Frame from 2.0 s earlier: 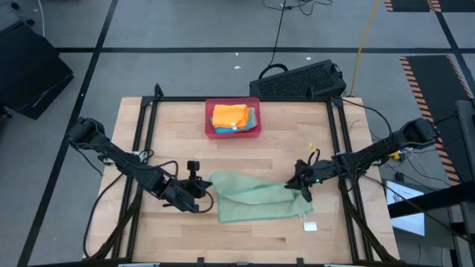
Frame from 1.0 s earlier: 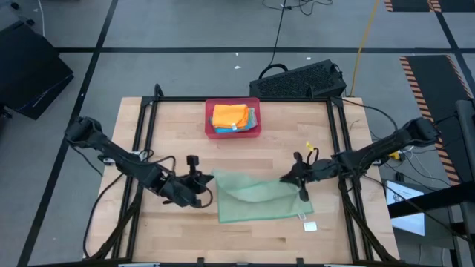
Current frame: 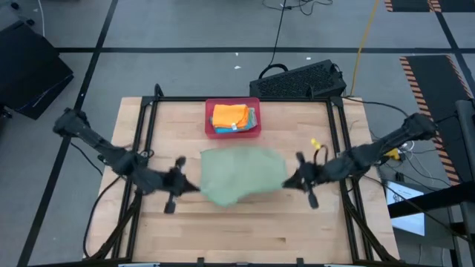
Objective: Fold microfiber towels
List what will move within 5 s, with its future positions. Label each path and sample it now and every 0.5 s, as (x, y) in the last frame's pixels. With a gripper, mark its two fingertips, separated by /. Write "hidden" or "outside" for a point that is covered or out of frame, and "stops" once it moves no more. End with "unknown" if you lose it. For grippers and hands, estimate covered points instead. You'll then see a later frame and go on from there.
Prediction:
green microfiber towel: (242, 174) (243, 203) stops
robot's left gripper: (200, 189)/(200, 189) (201, 225)/(201, 225) (201, 220)/(200, 226) (209, 180)/(210, 184) (198, 162)/(199, 164) (202, 165)/(202, 166) (199, 158)/(208, 165) (201, 161)/(204, 165) (217, 158)/(217, 158) (225, 164)/(226, 164) (228, 164)/(229, 165)
robot's right gripper: (282, 184)/(282, 184) (277, 220)/(277, 220) (283, 222)/(281, 216) (280, 189)/(281, 186) (279, 169)/(280, 168) (284, 177)/(287, 172) (279, 182)/(281, 176) (278, 181)/(279, 176) (260, 166)/(262, 159) (232, 169)/(232, 159) (225, 168)/(224, 165)

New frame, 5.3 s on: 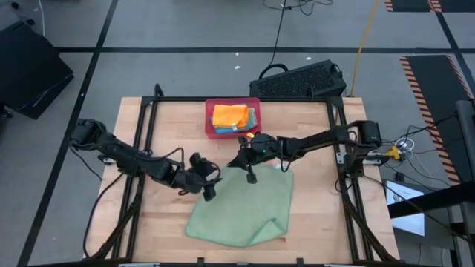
green microfiber towel: (243, 206) (246, 205) (247, 205) (247, 205) (243, 193) (233, 196) (223, 202) (228, 192) (234, 182) (235, 185) (235, 192)
robot's left gripper: (219, 169)/(223, 178) (205, 198)/(210, 208) (196, 208)/(201, 214) (198, 215)/(201, 218) (189, 193)/(189, 193) (182, 181)/(182, 181) (163, 199)/(163, 200) (187, 160)/(187, 160) (197, 153)/(197, 154) (197, 188)/(197, 188) (198, 194)/(198, 194)
robot's right gripper: (227, 166)/(227, 166) (235, 159)/(235, 159) (235, 158)/(235, 158) (235, 158)/(235, 158) (241, 156)/(241, 156) (267, 168)/(267, 168) (283, 190)/(283, 190) (273, 166)/(273, 166) (269, 148)/(269, 148) (272, 176)/(272, 176) (276, 189)/(276, 189)

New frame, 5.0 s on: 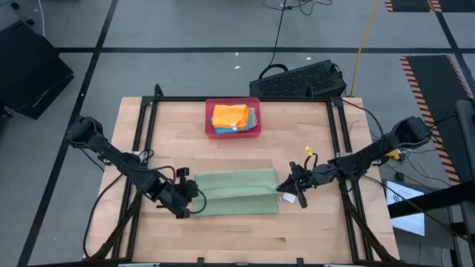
robot's left gripper: (198, 194)/(198, 194) (198, 187)/(198, 187) (196, 191)/(196, 193) (200, 202)/(201, 211) (194, 170)/(197, 178) (198, 170)/(198, 174) (210, 175)/(210, 175) (214, 175)/(214, 175) (217, 172)/(218, 175) (204, 177)/(209, 188) (203, 187)/(207, 199)
robot's right gripper: (276, 189)/(276, 189) (272, 196)/(272, 196) (275, 207)/(274, 204) (275, 208)/(274, 201) (262, 197)/(262, 189) (253, 185)/(253, 178) (223, 178)/(223, 171) (220, 179)/(218, 171) (218, 175)/(218, 174) (225, 174)/(225, 174) (228, 175)/(228, 175)

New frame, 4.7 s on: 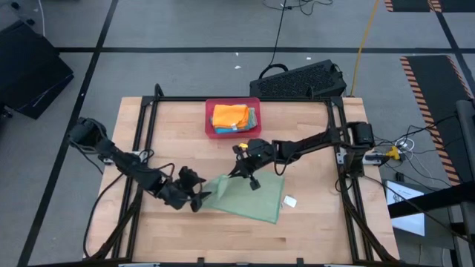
green microfiber towel: (243, 196) (243, 196) (243, 195) (243, 195) (244, 194) (244, 194) (243, 193) (241, 194) (235, 197) (221, 198) (223, 183)
robot's left gripper: (206, 181)/(211, 193) (203, 192)/(206, 206) (202, 192)/(206, 209) (201, 190)/(205, 206) (204, 193)/(205, 196) (203, 194)/(203, 194) (203, 192)/(203, 193) (203, 193)/(203, 194) (206, 195)/(206, 196) (200, 173)/(200, 173) (202, 157)/(202, 158)
robot's right gripper: (228, 176)/(228, 176) (227, 175)/(227, 175) (227, 174)/(227, 174) (227, 171)/(227, 171) (226, 170)/(226, 170) (231, 175)/(230, 171) (220, 176)/(218, 169) (220, 169)/(220, 169) (237, 178)/(237, 178) (241, 185)/(241, 185) (242, 159)/(242, 159)

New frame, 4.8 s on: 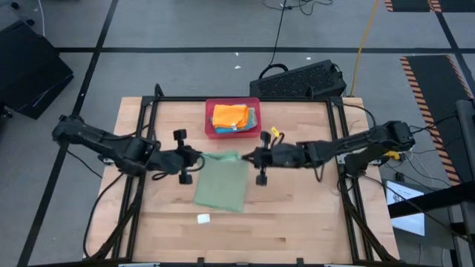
green microfiber towel: (222, 182) (224, 185) (224, 185) (224, 186) (223, 188) (222, 188) (220, 188) (220, 189) (219, 190) stops
robot's left gripper: (203, 154)/(203, 154) (203, 171)/(203, 172) (201, 182)/(201, 182) (205, 190)/(205, 191) (205, 193)/(203, 201) (207, 162)/(209, 173) (212, 160)/(213, 172) (208, 168)/(208, 175) (209, 170)/(209, 171) (206, 173)/(206, 174) (203, 188)/(202, 188)
robot's right gripper: (241, 158)/(241, 158) (244, 168)/(244, 168) (239, 187)/(239, 187) (242, 197)/(242, 195) (247, 200)/(246, 195) (241, 175)/(245, 169) (239, 177)/(243, 171) (241, 176)/(245, 169) (242, 177)/(242, 176) (237, 174)/(237, 173) (241, 179)/(241, 179)

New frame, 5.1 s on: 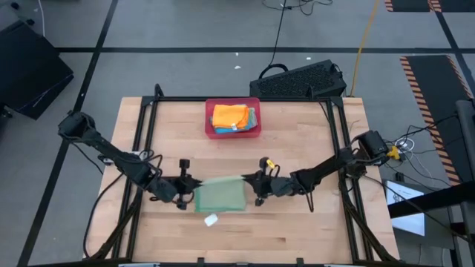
green microfiber towel: (220, 194) (222, 188) (227, 191) (229, 199) (230, 203) (228, 202) (228, 195) (226, 188) (224, 187) stops
robot's left gripper: (203, 184)/(203, 185) (205, 179)/(205, 180) (208, 192)/(207, 192) (211, 194)/(210, 195) (209, 209)/(209, 209) (212, 204)/(212, 204) (216, 191)/(216, 191) (211, 196)/(211, 196) (210, 192)/(210, 193) (210, 191)/(210, 192) (210, 184)/(209, 191)
robot's right gripper: (242, 177)/(242, 176) (243, 168)/(243, 167) (245, 171)/(245, 171) (249, 172)/(249, 171) (247, 180)/(247, 178) (243, 208)/(243, 204) (239, 200)/(239, 200) (238, 179)/(238, 179) (241, 183)/(241, 181) (233, 171)/(236, 163) (231, 186)/(231, 184)

